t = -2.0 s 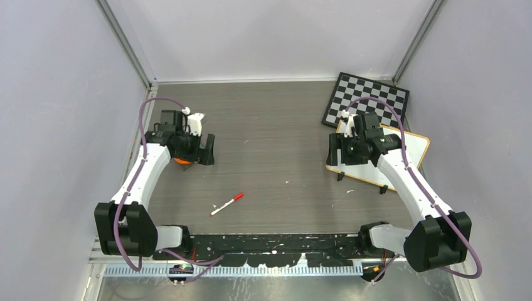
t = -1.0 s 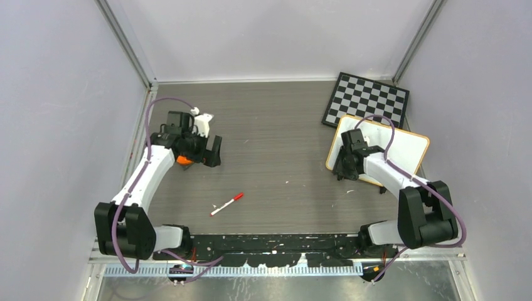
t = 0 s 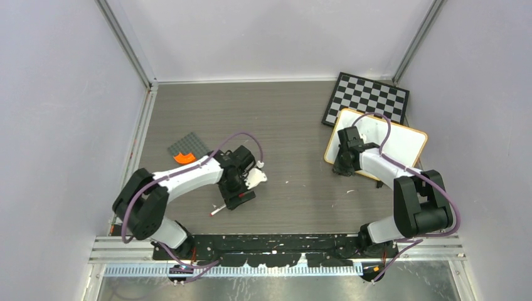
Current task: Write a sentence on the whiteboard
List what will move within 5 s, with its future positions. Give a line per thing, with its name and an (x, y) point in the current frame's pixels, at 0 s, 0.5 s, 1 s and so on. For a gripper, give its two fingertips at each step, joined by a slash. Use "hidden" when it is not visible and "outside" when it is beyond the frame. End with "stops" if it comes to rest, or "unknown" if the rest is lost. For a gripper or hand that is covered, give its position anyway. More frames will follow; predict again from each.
yellow-framed whiteboard: (376, 147) (354, 144) (321, 149) (286, 159) (278, 163) (278, 163) (278, 163) (278, 163) (277, 162) (275, 164) (278, 169)
white marker pen: (227, 204) (225, 198) (214, 167) (196, 143) (194, 139) (196, 139) (198, 139) (199, 137) stops
red marker cap: (239, 196) (237, 190) (221, 156) (198, 128) (195, 124) (197, 124) (199, 124) (200, 122) stops
robot's left gripper: (227, 193)/(233, 208) (230, 198)/(231, 198) (213, 150)/(214, 150) (193, 132)/(194, 132) (194, 133)/(195, 133) (196, 133)/(197, 133) (198, 133)/(199, 133) (200, 131)/(201, 131) stops
robot's right gripper: (336, 172)/(339, 173) (324, 175)/(327, 175) (300, 185)/(304, 184) (277, 201)/(280, 199) (272, 214)/(281, 206) (297, 179)/(311, 171) (304, 184)/(315, 178) (305, 177)/(314, 173) (306, 176)/(307, 175) (307, 182)/(308, 181) (311, 188)/(314, 186)

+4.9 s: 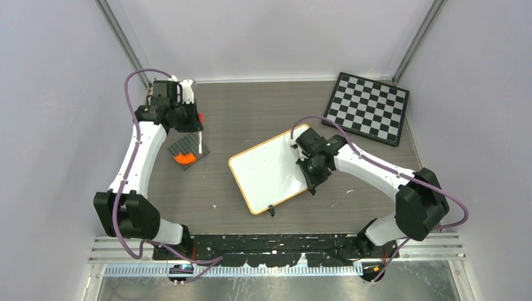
white marker pen: (200, 134) (205, 133) (216, 116) (230, 98) (238, 96) (248, 112) (264, 151) (270, 165) (272, 159) (272, 136) (273, 111)
red marker cap: (200, 119) (204, 118) (212, 100) (222, 83) (229, 81) (237, 99) (246, 142) (250, 158) (252, 156) (254, 137) (255, 116)
robot's left gripper: (200, 128)/(201, 128) (203, 128)/(203, 128) (216, 114)/(217, 114) (228, 89)/(228, 88) (232, 84)/(233, 83) (222, 97)/(232, 97) (246, 142)/(248, 157) (253, 159)/(252, 166) (254, 165)/(253, 167) (257, 137)/(257, 138) (259, 123)/(259, 124)
robot's right gripper: (311, 187)/(313, 186) (309, 192)/(319, 186) (300, 153)/(315, 139) (253, 108)/(266, 108) (235, 107)/(237, 107) (256, 121)/(257, 121) (274, 163)/(275, 162) (281, 177)/(281, 175) (279, 168)/(281, 161) (276, 120)/(281, 121) (272, 105)/(274, 109)

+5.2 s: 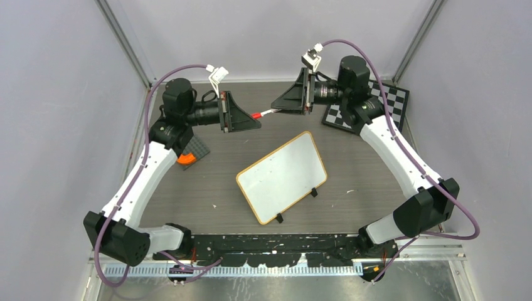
white marker pen: (274, 111) (275, 114) (274, 116) (292, 119) (318, 128) (320, 148) (318, 157) (314, 156) (302, 148) (289, 140) (286, 146)
red marker cap: (256, 116) (258, 119) (256, 121) (239, 129) (221, 137) hidden hidden hidden (224, 153) stops
robot's left gripper: (260, 123)/(261, 124) (262, 127)/(262, 127) (263, 129)/(263, 130) (233, 122)/(234, 122) (217, 151)/(219, 152) (220, 154)/(221, 155) (219, 157)/(223, 159) (214, 144)/(224, 149) (240, 133)/(248, 144) (271, 151)/(274, 162) (271, 156)/(271, 157)
robot's right gripper: (271, 106)/(273, 110) (269, 114)/(270, 115) (271, 118)/(272, 118) (306, 97)/(306, 97) (313, 129)/(314, 129) (314, 153)/(315, 153) (312, 159)/(313, 158) (309, 161)/(310, 160) (290, 147)/(291, 146) (277, 143)/(279, 143) (275, 148)/(276, 148)

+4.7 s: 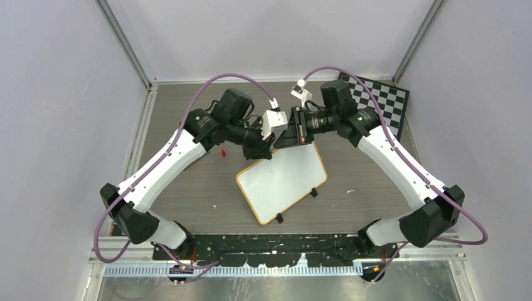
white marker pen: (286, 145) (285, 147) (285, 150) (284, 152) (301, 145) (303, 160) (303, 167) (296, 174) (288, 181) (285, 179) (280, 176)
robot's left gripper: (272, 154)/(273, 157) (270, 158)/(271, 160) (270, 161)/(270, 162) (270, 153)/(272, 169) (222, 135)/(238, 148) (221, 148)/(236, 158) (230, 155)/(241, 161) (235, 156)/(244, 160) (241, 161)/(248, 164) (244, 162)/(248, 164) (245, 163)/(249, 165)
robot's right gripper: (276, 146)/(277, 146) (274, 150)/(276, 150) (274, 155)/(276, 155) (275, 155)/(277, 155) (302, 141)/(304, 140) (306, 147)/(308, 145) (298, 168)/(299, 166) (291, 177)/(291, 176) (283, 184)/(283, 182) (279, 181)/(280, 179) (275, 178)/(276, 176)

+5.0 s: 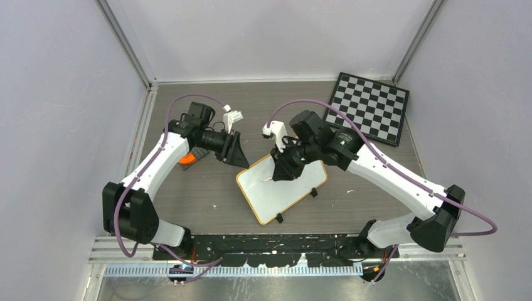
yellow-framed whiteboard: (281, 177) (281, 177) (281, 176) (280, 175) (280, 175) (280, 175) (278, 172) (271, 166) (267, 156) stops
white marker pen: (279, 175) (270, 173) (274, 174) (280, 175) (300, 160) (315, 142) (315, 142) (313, 143) (311, 144) (308, 136) (310, 117)
robot's left gripper: (246, 163)/(249, 166) (251, 168)/(253, 169) (253, 166)/(253, 166) (251, 162)/(252, 162) (237, 129)/(247, 146) (276, 212)/(267, 223) (282, 218)/(275, 223) (275, 209)/(272, 211) (270, 197)/(267, 199) (281, 189)/(268, 203) (247, 126)/(255, 141)
robot's right gripper: (274, 177)/(275, 175) (265, 175)/(266, 173) (268, 176)/(269, 173) (275, 176)/(276, 174) (296, 157)/(297, 155) (309, 140)/(311, 139) (309, 141)/(311, 140) (307, 142)/(308, 141) (304, 143)/(306, 142) (301, 137)/(303, 136) (303, 116)/(305, 115)

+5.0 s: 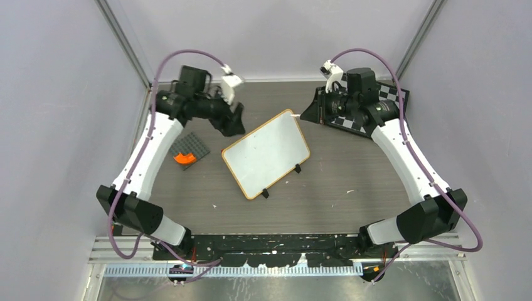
white marker pen: (310, 116) (280, 140) (282, 147) (278, 152) (263, 151) (257, 148) (255, 148) (253, 148) (252, 150) (252, 156) (257, 157)
robot's left gripper: (237, 120)/(247, 132) (241, 142)/(247, 143) (254, 139)/(255, 139) (256, 137)/(259, 139) (232, 135)/(237, 135) (239, 140)/(240, 140) stops
robot's right gripper: (302, 117)/(303, 116) (274, 140)/(276, 138) (275, 148)/(277, 146) (272, 154)/(274, 152) (256, 153)/(257, 151) (249, 151)/(251, 149) (247, 152)/(249, 150) (249, 150)/(250, 148) (243, 151)/(245, 149) (245, 160)/(247, 158) (252, 156)/(254, 154)

